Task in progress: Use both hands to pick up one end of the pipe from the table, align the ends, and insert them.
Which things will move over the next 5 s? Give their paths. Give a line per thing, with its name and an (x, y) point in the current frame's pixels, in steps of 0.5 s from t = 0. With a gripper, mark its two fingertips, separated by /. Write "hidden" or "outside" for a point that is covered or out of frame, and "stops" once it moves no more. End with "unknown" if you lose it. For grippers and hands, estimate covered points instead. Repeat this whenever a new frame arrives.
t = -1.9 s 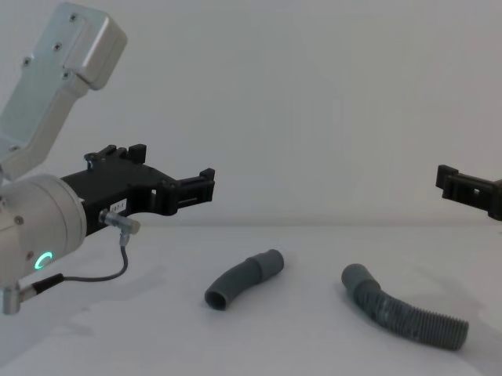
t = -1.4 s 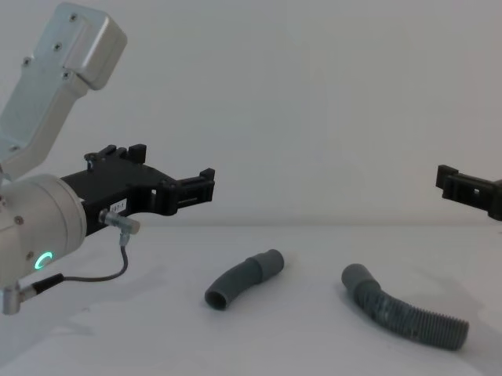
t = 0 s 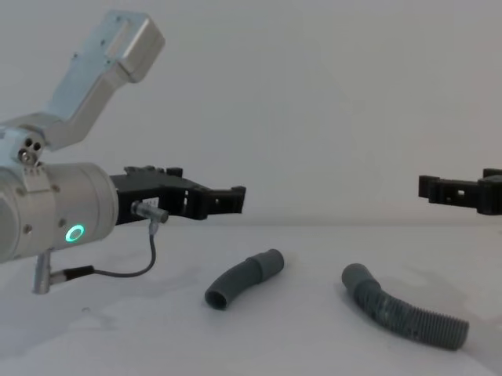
robot's left gripper: (181, 174)/(241, 195) (205, 199)/(261, 218) (211, 221)/(267, 242) (208, 239)/(263, 262) (215, 246)/(269, 271) (217, 254)/(270, 280) (220, 254)/(272, 280) (220, 247)/(272, 272) (215, 221)/(267, 243) (211, 224)/(263, 241) (224, 237)/(274, 255)
robot's right gripper: (421, 181)/(483, 170) (405, 194)/(465, 182) (388, 218)/(448, 204) (367, 248)/(425, 227) (356, 270)/(414, 244) (348, 290)/(405, 263) (348, 296)/(404, 270) (346, 300)/(403, 275) (343, 303)/(399, 279) (337, 305)/(394, 280) (336, 304)/(392, 280)

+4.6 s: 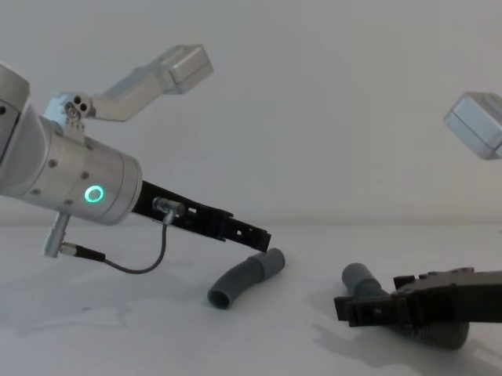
robot's left gripper: (213, 227)/(265, 244) (226, 239)/(277, 257) (234, 245)/(283, 265) (234, 246)/(283, 267) (235, 256)/(283, 277) (235, 261)/(283, 282) (235, 261)/(283, 282) (235, 261)/(284, 283) (238, 263)/(281, 282) (248, 267)/(269, 277) (249, 268)/(267, 276)
robot's right gripper: (336, 305)/(393, 280) (336, 304)/(393, 280) (339, 304)/(395, 281) (340, 300)/(396, 278) (342, 298)/(398, 277) (345, 298)/(400, 277) (347, 297)/(400, 277) (359, 292)/(388, 281) (371, 288)/(381, 284) stops

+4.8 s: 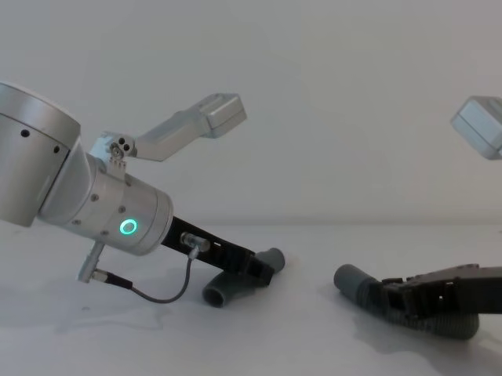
short gray hose with white connector: (246, 274) (246, 274) (256, 237) (266, 200) (279, 159) (295, 126) (310, 106) (323, 95) (331, 91) (338, 87) (340, 85)
long gray corrugated hose: (403, 307) (403, 307) (402, 271) (400, 236) (418, 187) (448, 152) (475, 139) (487, 132) (482, 125) (471, 119) (489, 125)
robot's left gripper: (249, 268)/(267, 276) (249, 268)/(267, 276) (252, 258)/(269, 265) (270, 200)/(285, 209) (288, 153)/(298, 165) (307, 121)/(311, 137) (326, 100)/(322, 120) (342, 90)/(333, 111) (346, 88)/(337, 110) (353, 81)/(349, 104) (354, 79)/(352, 101)
robot's right gripper: (372, 288)/(381, 285) (372, 288)/(381, 285) (366, 278)/(375, 275) (368, 223)/(376, 218) (390, 173)/(397, 166) (421, 143)/(426, 134) (456, 132)/(457, 120) (472, 136)/(471, 123) (462, 124)/(460, 111) (450, 113)/(449, 100) (472, 128)/(471, 116)

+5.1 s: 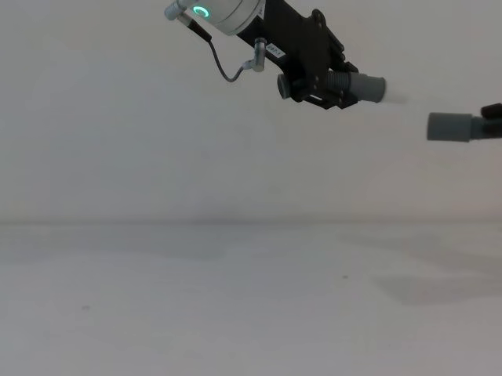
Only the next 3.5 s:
short gray hose with white connector: (340, 85) (345, 83) (352, 82) (358, 82) stops
long gray corrugated hose: (494, 127) (500, 89) (500, 90) (500, 91) (497, 88) (494, 85) stops
robot's left gripper: (354, 78)/(353, 101) (361, 77)/(359, 99) (370, 75)/(367, 98) stops
robot's right gripper: (483, 126)/(482, 115) outside outside/(500, 72) (498, 90)/(496, 78) (485, 87)/(484, 75) (482, 83)/(481, 71) (478, 83)/(477, 70) (477, 83)/(475, 70)

